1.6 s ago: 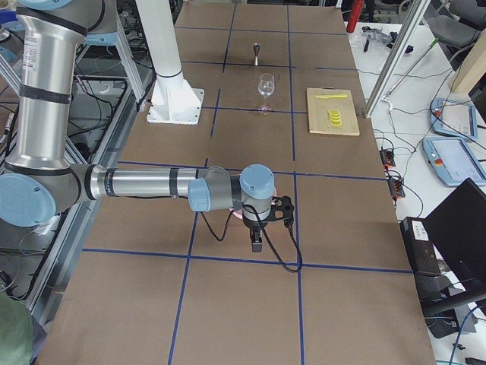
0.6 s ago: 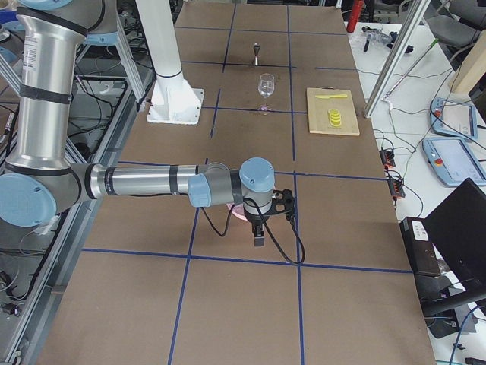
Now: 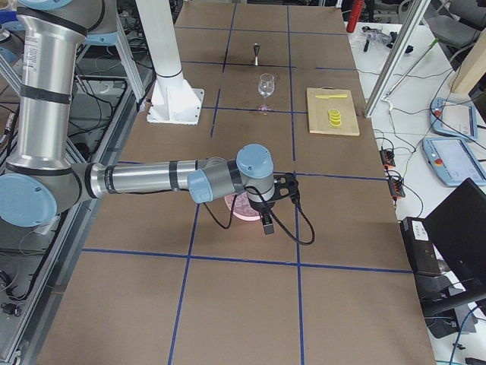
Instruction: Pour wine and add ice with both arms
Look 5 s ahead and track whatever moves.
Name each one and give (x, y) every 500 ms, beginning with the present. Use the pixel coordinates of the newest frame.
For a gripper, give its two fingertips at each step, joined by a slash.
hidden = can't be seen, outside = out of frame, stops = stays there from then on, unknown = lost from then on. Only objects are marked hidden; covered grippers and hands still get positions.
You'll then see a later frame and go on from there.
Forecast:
robot's left gripper: outside outside outside (281, 11)/(273, 16) (273, 25)/(267, 30) (263, 35)/(258, 42) (257, 42)/(251, 50) (256, 50)/(251, 58) (256, 56)/(252, 63) stops

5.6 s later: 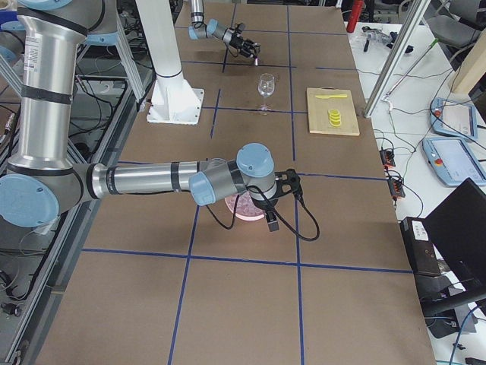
steel jigger: (257, 53) (257, 53) (257, 53) (257, 53) (257, 53) (257, 53) (257, 52) (259, 52) (261, 52) (266, 54) (269, 56)
robot's left gripper: (258, 53)/(255, 59) (258, 54)/(256, 58) (258, 55)/(257, 58) (258, 55)/(257, 58) (258, 55)/(257, 58) (258, 56)/(257, 58) (258, 55)/(257, 57) (259, 54)/(258, 56) (263, 55)/(262, 57) (271, 58)/(269, 61) (274, 62)/(272, 65)

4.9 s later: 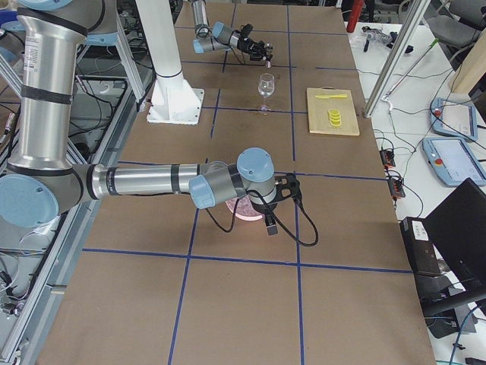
robot's left gripper: (274, 61)/(272, 64) (275, 66)/(273, 69) (275, 68)/(273, 71) (276, 67)/(274, 71) (276, 65)/(274, 69) (277, 63)/(275, 67) (278, 61)/(276, 64) (276, 59)/(275, 63) (276, 59)/(275, 63) (276, 56)/(275, 59) (275, 47)/(274, 51)
robot's right gripper: (265, 206)/(271, 230) (264, 207)/(271, 231) (264, 208)/(270, 232) (263, 210)/(270, 234) (263, 212)/(269, 237) stops

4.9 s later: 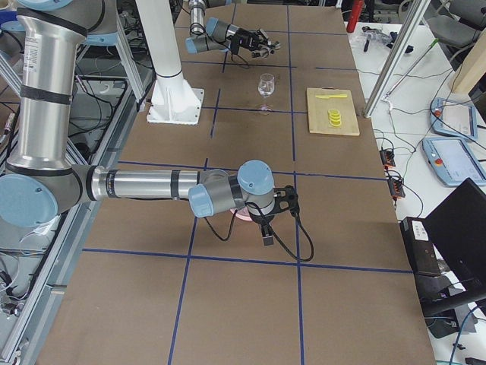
steel jigger: (268, 49) (264, 40) (261, 30) (259, 28) (257, 30) (256, 31) (256, 37) (257, 43) (257, 50) stops
robot's left gripper: (275, 50)/(274, 54) (272, 42)/(270, 46) (266, 31)/(264, 34) (262, 29)/(260, 33) (259, 32)/(257, 34) (259, 34)/(256, 37) (258, 40)/(256, 42) (258, 49)/(256, 51) (259, 54)/(258, 55) stops

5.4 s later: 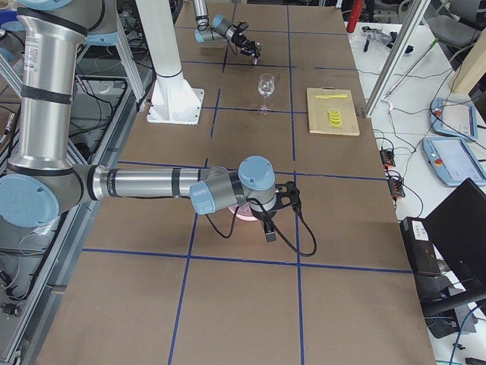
robot's left gripper: (258, 57)/(257, 59) (258, 57)/(256, 59) (258, 56)/(254, 60) (259, 53)/(252, 59) (259, 51)/(251, 58) (261, 46)/(254, 52) (268, 38)/(260, 45) (285, 29)/(278, 38) (305, 5)/(297, 17) outside outside

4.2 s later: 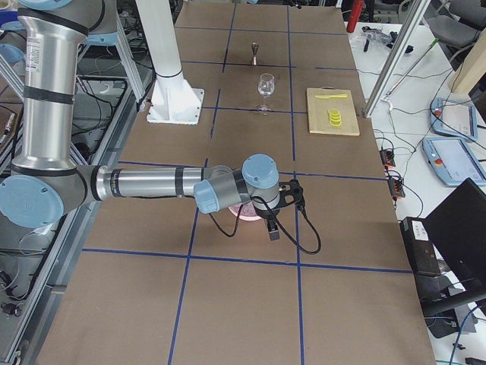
robot's left gripper: outside/(300, 9) outside outside/(280, 1) outside outside outside stops
robot's right gripper: (267, 210)/(274, 235) (268, 210)/(274, 234) (268, 210)/(274, 234) (268, 209)/(274, 234) (271, 193)/(276, 218) (270, 171)/(271, 191) (258, 182)/(259, 201) (253, 183)/(258, 203) (251, 186)/(256, 203) (250, 190)/(255, 204) (250, 193)/(254, 204)

